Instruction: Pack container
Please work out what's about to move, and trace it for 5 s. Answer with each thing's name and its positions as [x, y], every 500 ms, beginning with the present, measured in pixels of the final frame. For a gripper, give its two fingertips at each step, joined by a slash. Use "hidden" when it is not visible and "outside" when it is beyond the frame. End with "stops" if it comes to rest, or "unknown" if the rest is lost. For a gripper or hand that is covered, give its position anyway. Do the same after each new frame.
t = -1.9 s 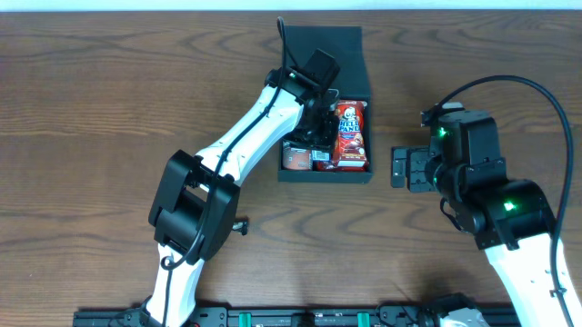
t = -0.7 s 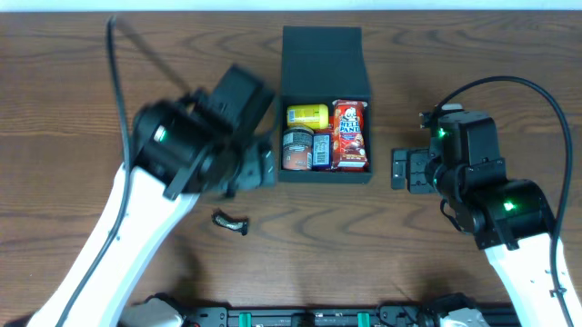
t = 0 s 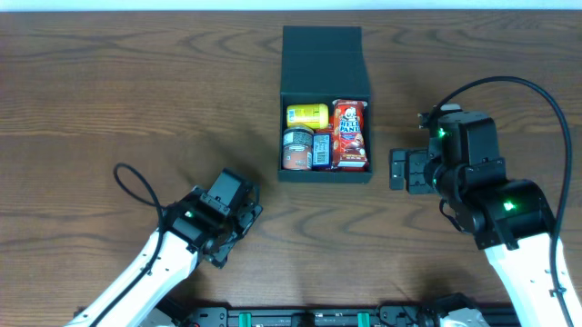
small dark wrapped candy bar: hidden hidden hidden hidden hidden [277, 154] hidden [320, 151] stops
robot's left gripper: [226, 245]/[251, 210] [222, 247]/[242, 212] [227, 238]/[240, 214] [234, 230]/[237, 225] [260, 201]/[260, 200] [287, 148]/[288, 148] [325, 153]/[326, 153] [314, 144]/[339, 146] [235, 73]/[274, 64] [252, 69]/[277, 51] [293, 79]/[315, 61]

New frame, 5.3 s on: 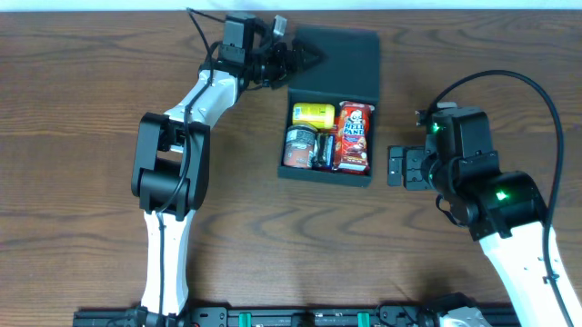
dark green box with hinged lid: [331, 106] [346, 98] [345, 124] [351, 155] [351, 161] [351, 161] [350, 162] [350, 162] [350, 162] [341, 160] [333, 159]
small dark wrapped candy bar: [322, 151] [327, 153] [335, 167] [347, 178] hidden hidden hidden hidden hidden hidden hidden
small blue pack with barcode: [325, 152] [330, 153] [336, 167] [349, 177] hidden hidden hidden hidden hidden hidden hidden
red Hello Panda packet: [354, 136] [361, 142] [365, 150] [371, 159] hidden hidden hidden hidden hidden hidden hidden
small yellow bottle: [314, 115] [323, 116] [320, 132] hidden hidden hidden hidden hidden hidden hidden hidden
small reddish snack can: [300, 147] [306, 146] [311, 165] [322, 180] hidden hidden hidden hidden hidden hidden hidden
robot's left gripper: [302, 70]/[322, 57] [318, 64]/[331, 62] [306, 88]/[325, 90] [318, 127]/[342, 141] [306, 147]/[337, 172] [287, 199]/[322, 229] [256, 190]/[296, 206] [231, 160]/[273, 163] [249, 160]/[288, 163] [252, 153]/[290, 153] [235, 160]/[273, 157]
robot's right gripper: [391, 156]/[443, 153] [399, 152]/[452, 151] [409, 144]/[460, 151] [413, 122]/[468, 127] [412, 139]/[467, 144] [397, 161]/[448, 165] [396, 177]/[443, 184] [424, 171]/[468, 189] [410, 176]/[452, 192] [392, 182]/[434, 194] [374, 177]/[415, 186]

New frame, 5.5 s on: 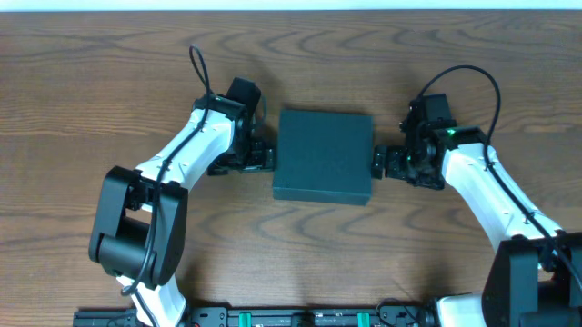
robot's left gripper: [228, 171]/[267, 169] [234, 180]/[274, 181] [226, 173]/[267, 172] [204, 145]/[252, 153] [153, 195]/[209, 209] [131, 229]/[188, 241] stops
robot's right gripper: [374, 170]/[415, 178] [379, 157]/[419, 167] [387, 154]/[429, 164] [407, 156]/[460, 155] [413, 215]/[469, 191] [403, 227]/[452, 206] [422, 221]/[476, 215] [416, 231]/[466, 230] [406, 241]/[452, 241] stops

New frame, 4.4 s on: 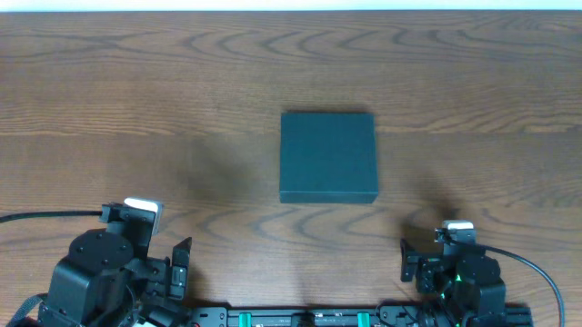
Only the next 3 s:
robot's left gripper: [130, 229]/[188, 241] [130, 229]/[188, 241] [147, 203]/[202, 217] [169, 239]/[213, 248] [169, 243]/[213, 253] stops

